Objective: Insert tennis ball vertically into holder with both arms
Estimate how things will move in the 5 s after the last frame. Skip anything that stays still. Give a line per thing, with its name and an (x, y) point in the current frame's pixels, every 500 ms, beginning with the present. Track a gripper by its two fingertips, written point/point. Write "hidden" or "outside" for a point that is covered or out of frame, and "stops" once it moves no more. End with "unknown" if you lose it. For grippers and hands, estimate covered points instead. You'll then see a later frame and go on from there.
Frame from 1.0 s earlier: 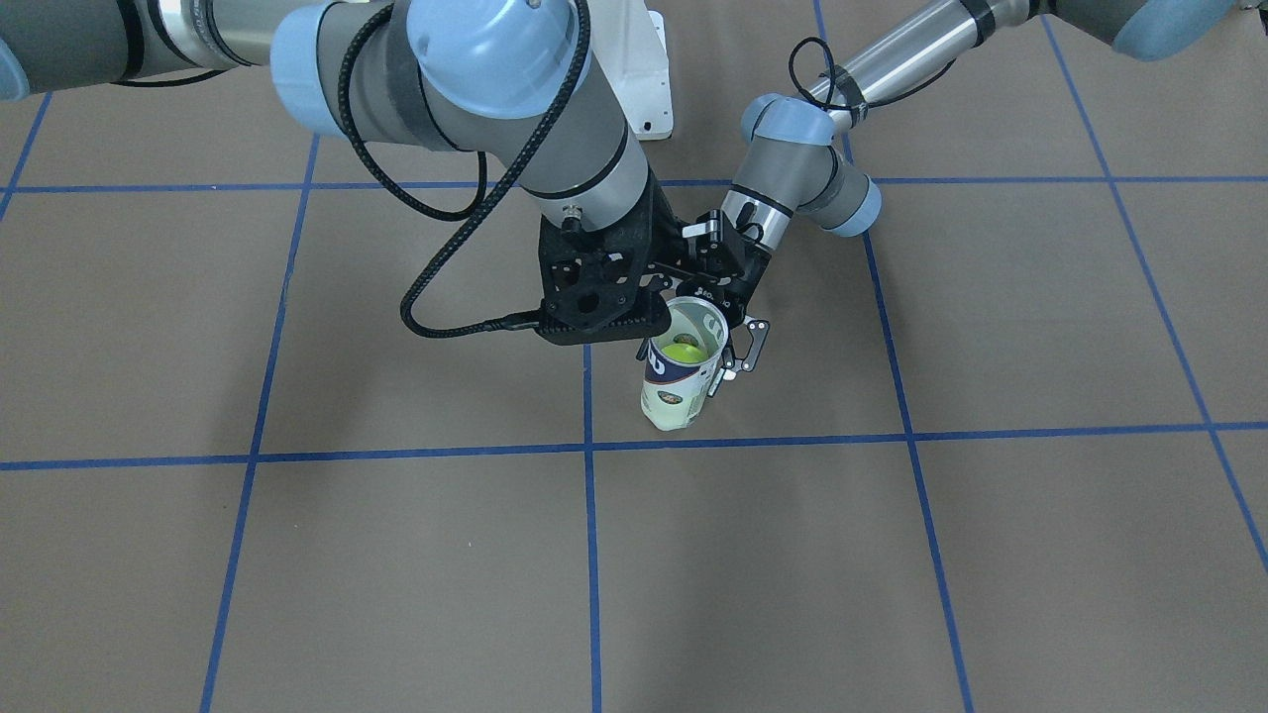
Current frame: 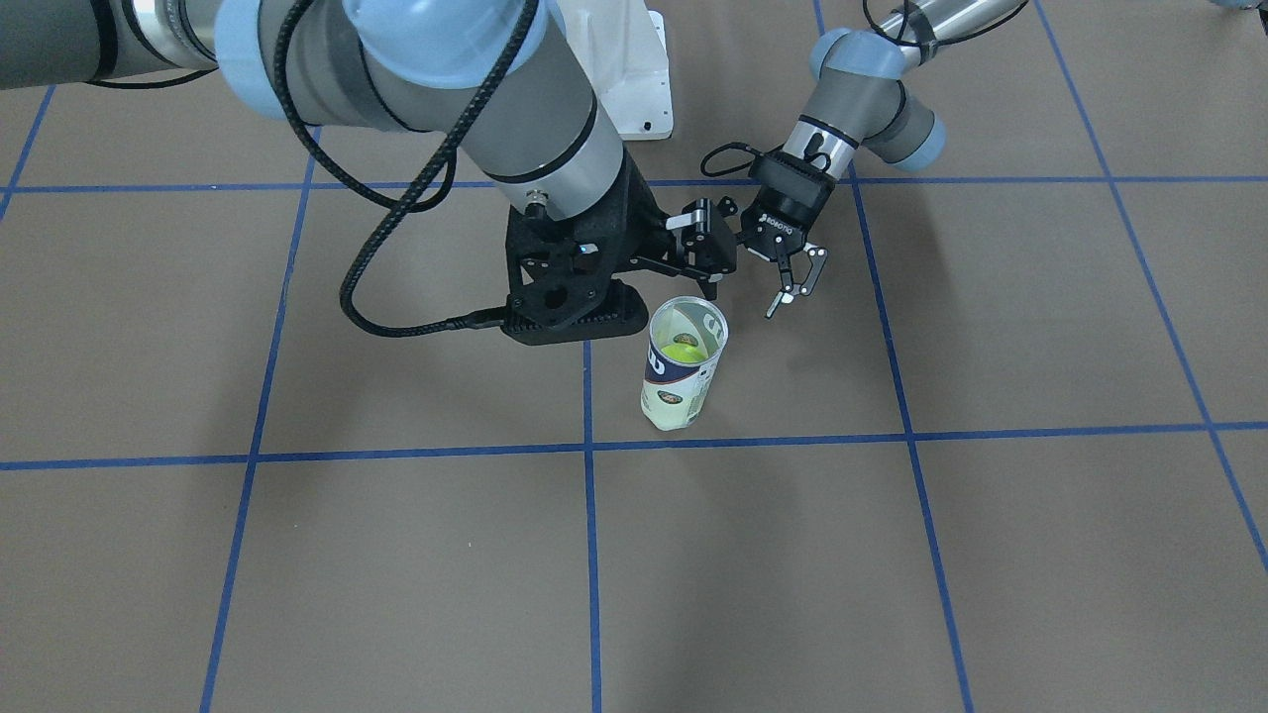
robot's left gripper: (763, 314)/(703, 279) (824, 276)/(765, 238) (994, 342)/(916, 315) (1174, 378)/(1083, 357) outside/(1215, 376) outside/(1266, 379) outside outside outside outside outside
robot's right gripper: (708, 294)/(609, 306) (558, 371)/(455, 381) (267, 463)/(167, 482) (58, 482)/outside outside outside outside outside outside outside outside

